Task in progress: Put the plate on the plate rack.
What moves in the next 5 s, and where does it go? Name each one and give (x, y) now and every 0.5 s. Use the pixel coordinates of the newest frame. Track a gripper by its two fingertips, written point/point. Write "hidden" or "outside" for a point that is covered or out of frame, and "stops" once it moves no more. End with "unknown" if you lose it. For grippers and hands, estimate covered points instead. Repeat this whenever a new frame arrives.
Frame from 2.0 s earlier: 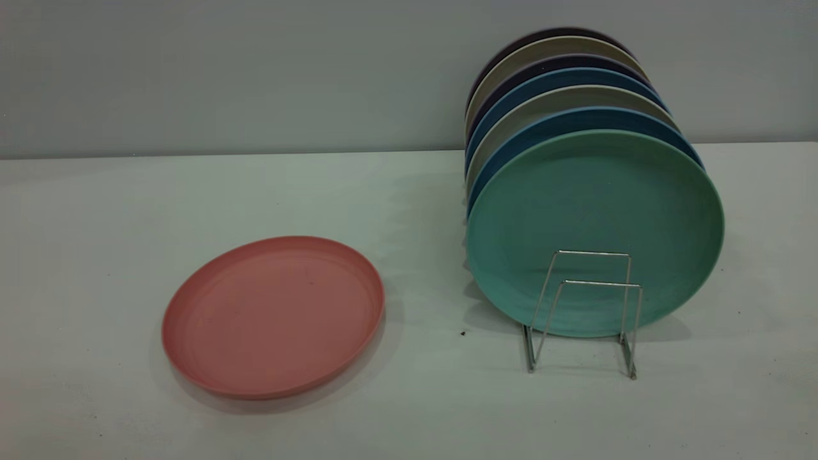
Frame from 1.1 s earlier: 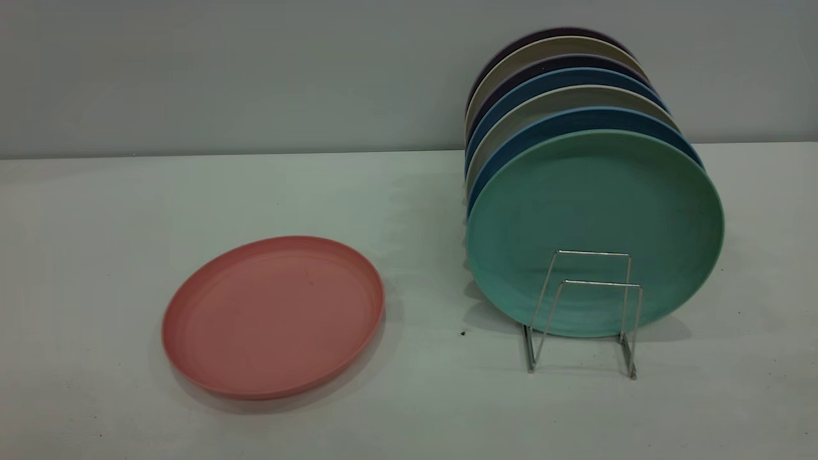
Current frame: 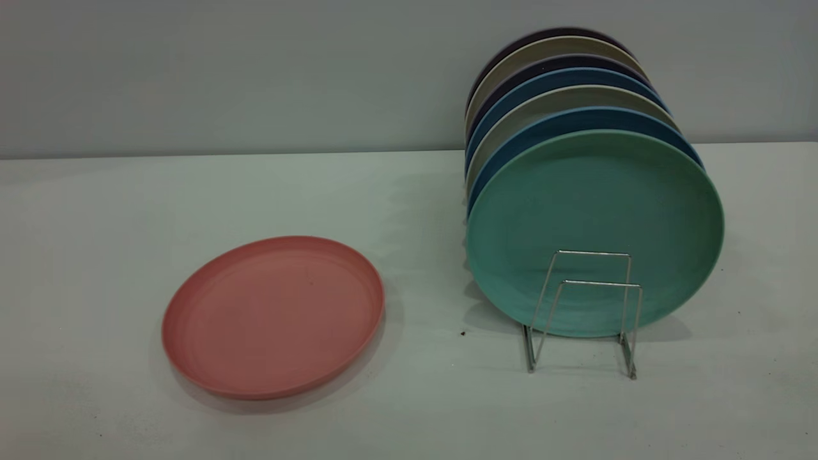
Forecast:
robot's left gripper: outside outside outside outside/(42, 217) (58, 245)/(91, 227) (112, 303)/(144, 288) (133, 312)/(166, 298) (152, 313)/(184, 299) (166, 331)/(195, 319) (179, 326)/(182, 325) (188, 326)/(189, 326)
robot's right gripper: outside outside outside outside outside (751, 188)/(801, 195) (743, 178)/(792, 183) (744, 178)/(793, 182) (744, 175)/(792, 179) (748, 175)/(789, 178) (742, 177)/(782, 181)

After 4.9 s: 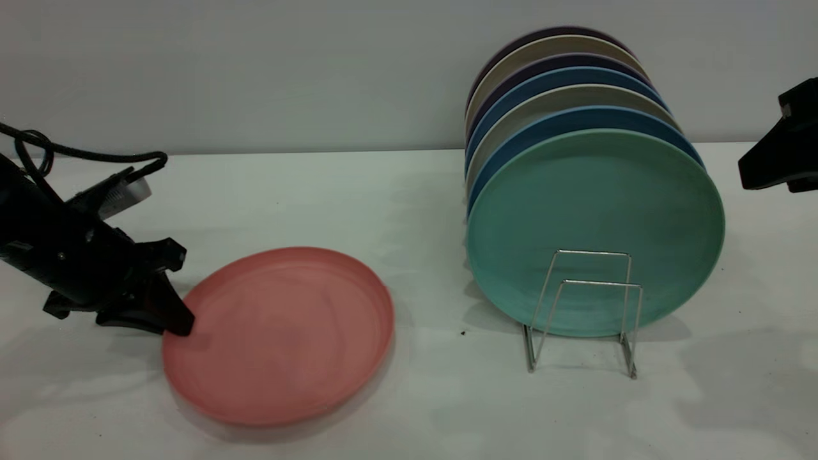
pink plate: (279, 336) (292, 260) (371, 253) (411, 247) (452, 242) (486, 246) (511, 249) (545, 240) (614, 171) (649, 117) (645, 103)
robot's left gripper: (184, 327)/(185, 326) (198, 247)/(199, 246) (273, 222)/(274, 222) (341, 217)/(342, 217) (348, 210)/(349, 210) (384, 218)/(385, 218) (387, 210)/(389, 210) (376, 168)/(408, 159) (300, 139)/(332, 120) (288, 136)/(318, 116) (288, 136)/(318, 116)
robot's right gripper: (745, 176)/(785, 180) (715, 180)/(751, 187) (669, 150)/(697, 166) (644, 186)/(673, 206) (579, 201)/(605, 222) (565, 221)/(591, 241) (583, 230)/(590, 234) (614, 207)/(620, 207) (675, 89)/(679, 85) (714, 45)/(717, 38) (708, 26)/(710, 17)

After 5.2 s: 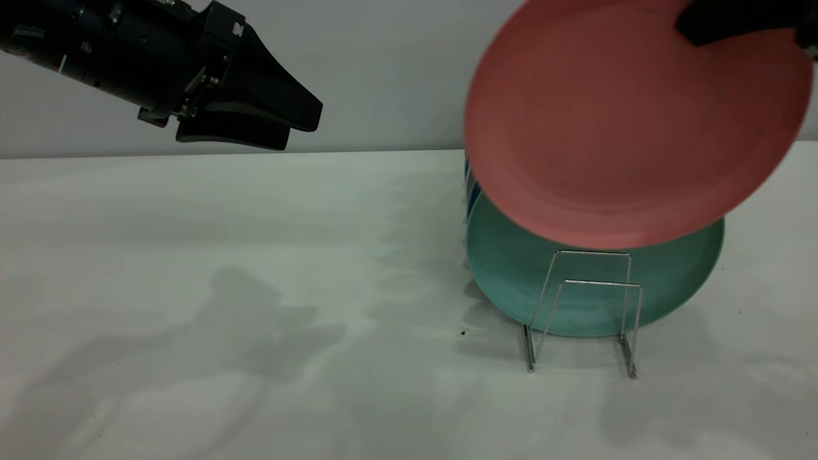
pink plate: (639, 105) (629, 132) (618, 160) (613, 192) (611, 209) (610, 223) (607, 262) stops
robot's left gripper: (288, 136)/(318, 116) (289, 136)/(318, 117) (288, 136)/(318, 117) (288, 135)/(317, 116) (287, 135)/(317, 116) (287, 135)/(317, 116) (287, 133)/(317, 114) (289, 131)/(316, 113) (289, 126)/(315, 108) outside outside
robot's right gripper: (686, 27)/(687, 17) (664, 57)/(665, 48) (659, 86)/(660, 78) (650, 127)/(651, 119) (646, 143)/(647, 135) (644, 154)/(648, 126) (639, 173)/(643, 124) (635, 179)/(640, 126) (647, 105)/(659, 50) outside outside

